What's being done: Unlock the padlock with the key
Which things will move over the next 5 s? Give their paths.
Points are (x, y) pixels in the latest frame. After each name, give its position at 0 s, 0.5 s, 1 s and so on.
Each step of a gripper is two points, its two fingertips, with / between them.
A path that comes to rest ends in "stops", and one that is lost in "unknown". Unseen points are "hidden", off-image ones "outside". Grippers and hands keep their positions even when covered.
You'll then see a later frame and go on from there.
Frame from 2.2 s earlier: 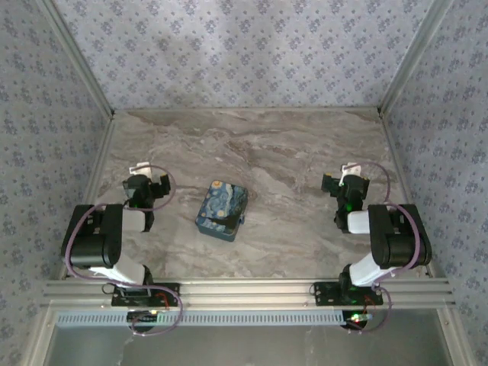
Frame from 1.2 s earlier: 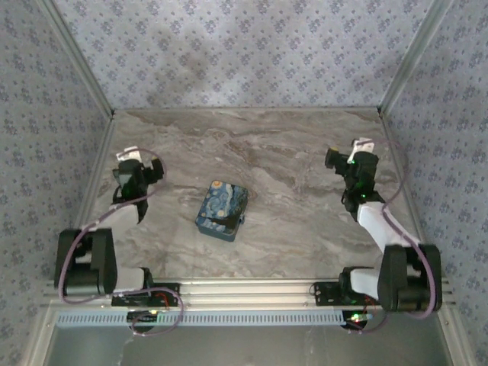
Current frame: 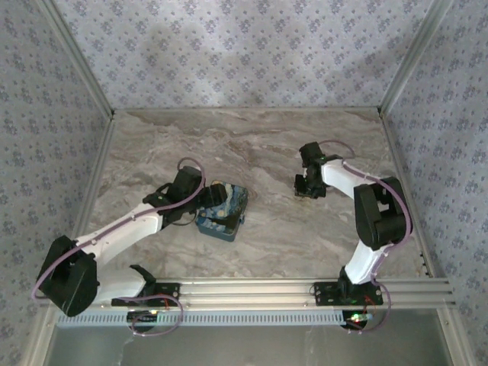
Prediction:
small silver keys on a ring: (302, 200) (302, 200) hidden hidden (285, 181) (272, 177) (266, 174) (264, 172) (265, 163) (263, 159) (262, 155)
robot's left gripper: (204, 198)/(223, 193) (204, 200)/(223, 194) (204, 202)/(222, 196) (207, 194)/(226, 188) (227, 168)/(244, 165) (239, 150)/(249, 150) (258, 155)/(262, 156) (262, 156)/(266, 158) (251, 153)/(254, 149) (262, 148)/(260, 142) (262, 143)/(259, 138)
robot's right gripper: (299, 194)/(305, 195) (300, 196)/(304, 196) (300, 193)/(300, 193) (299, 181)/(300, 181) (279, 177)/(280, 177) (268, 177)/(268, 177) (267, 173)/(267, 173) (266, 170)/(266, 170) (267, 160)/(267, 160) (264, 148)/(264, 148) (262, 151)/(262, 151)

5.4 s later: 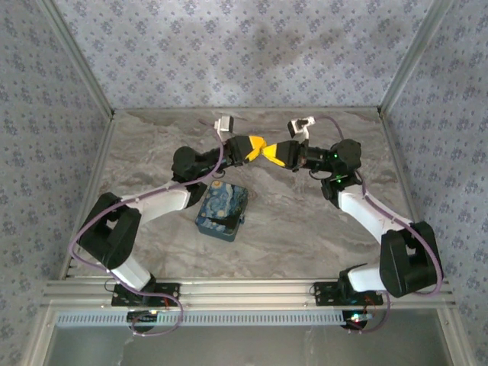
small silver keys on a ring: (262, 152) (265, 151) (265, 151) (265, 156) (271, 166) (271, 162) stops
robot's left gripper: (265, 142)/(262, 140) (264, 142)/(263, 140) (264, 141)/(264, 141) (265, 148)/(265, 148) (270, 155)/(270, 155) stops
robot's right gripper: (264, 151)/(264, 151) (269, 151)/(269, 152) (269, 151)/(268, 152) (279, 159)/(282, 160) (277, 165)/(282, 164) (270, 161)/(275, 160) stops

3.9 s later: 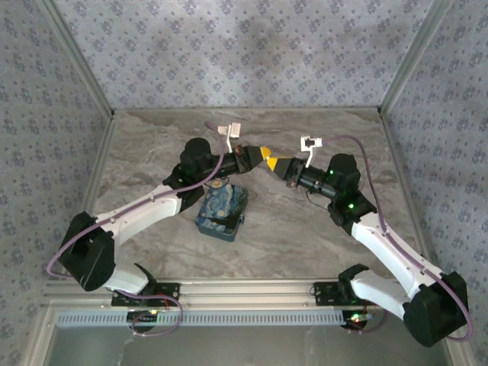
blue Starry Night tin box: (222, 210) (222, 210) (222, 210) (222, 210) (222, 210) (222, 210) (222, 210) (224, 208) (230, 204) (247, 196) (254, 192)
small blue padlock: (242, 220) (242, 220) (242, 220) (242, 220) (242, 220) (242, 220) (242, 220) (242, 218) (246, 216) (256, 214) (256, 211)
small silver keys on a ring: (269, 160) (268, 160) (268, 161) (267, 161) (268, 160) (271, 157) (257, 159) (248, 168) (248, 178) (272, 189) (281, 195)
robot's left gripper: (269, 152)/(269, 152) (268, 154)/(268, 154) (267, 153)/(267, 153) (267, 153)/(267, 153) (267, 152)/(267, 152) (244, 164)/(252, 160) (198, 215)/(211, 209) (195, 238)/(201, 235) (198, 229)/(205, 225) (208, 208)/(217, 205) (211, 198)/(223, 193)
robot's right gripper: (270, 160)/(270, 160) (270, 162)/(271, 162) (270, 161)/(272, 161) (266, 164)/(268, 163) (268, 162)/(268, 162) (275, 161)/(275, 161) (261, 163)/(261, 163) (242, 165)/(243, 165) (243, 177)/(244, 177) (272, 180)/(272, 180) (282, 182)/(282, 182)

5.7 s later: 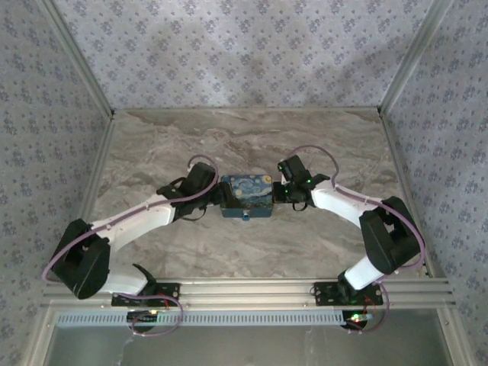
blue Starry Night tin box: (246, 196) (246, 196) (247, 195) (250, 192) (253, 188) (254, 185) (250, 185) (244, 185) (242, 185) stops
small silver keys on a ring: (278, 207) (276, 195) (271, 174) hidden hidden hidden hidden hidden hidden hidden hidden
robot's left gripper: (213, 195)/(227, 191) (219, 220)/(237, 219) (233, 219)/(255, 222) (243, 215)/(264, 225) (249, 211)/(266, 224) (255, 208)/(270, 220) (257, 208)/(274, 219) (243, 206)/(263, 215) (239, 206)/(258, 214) (232, 202)/(249, 208) (231, 201)/(245, 204)
robot's right gripper: (277, 194)/(278, 194) (284, 190)/(284, 190) (266, 160)/(267, 160) (263, 168)/(263, 168) (263, 164)/(264, 164) (262, 161)/(263, 161) (261, 161)/(262, 161) (258, 163)/(258, 163) stops

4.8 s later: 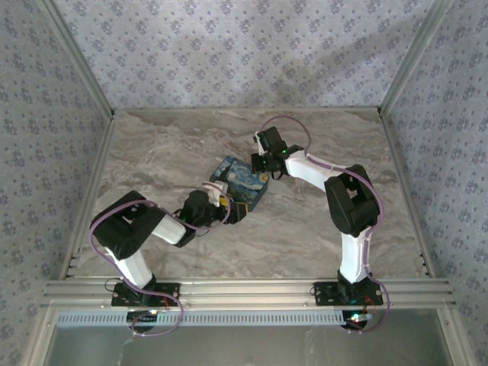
robot's left gripper: (231, 201)/(246, 205) (232, 200)/(246, 203) (239, 205)/(249, 207) (243, 209)/(252, 212) (243, 213)/(251, 215) (246, 212)/(249, 213) (246, 211)/(252, 212) (246, 209)/(252, 210) (244, 211)/(251, 212) (244, 212)/(251, 213) (244, 212)/(246, 212)

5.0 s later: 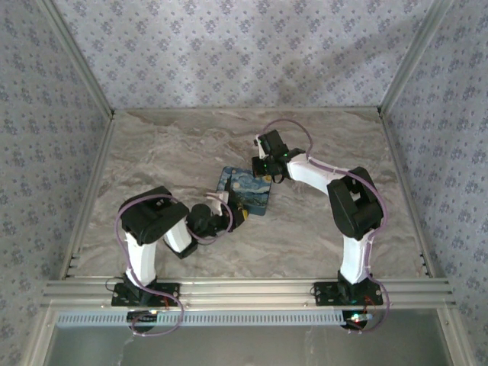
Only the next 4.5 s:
blue Starry Night tin box: (243, 191) (247, 191) (248, 188) (253, 178) (257, 173) stops
small blue padlock: (241, 210) (243, 210) (245, 207) (251, 196) (255, 190) stops
small silver keys on a ring: hidden hidden hidden (288, 175) (283, 189) (271, 199) (262, 200) (264, 196) (262, 195) (258, 197)
robot's left gripper: (244, 212)/(246, 212) (244, 213)/(245, 213) (244, 210)/(245, 209) (252, 196)/(253, 196) (255, 192)/(256, 192) stops
robot's right gripper: (257, 168)/(258, 168) (260, 168)/(261, 168) (284, 156)/(284, 156) (291, 173)/(292, 173) (288, 195)/(288, 195) (273, 203)/(274, 203) (265, 204)/(265, 204) (267, 199)/(267, 199) (263, 200)/(264, 200) (261, 201)/(262, 201)

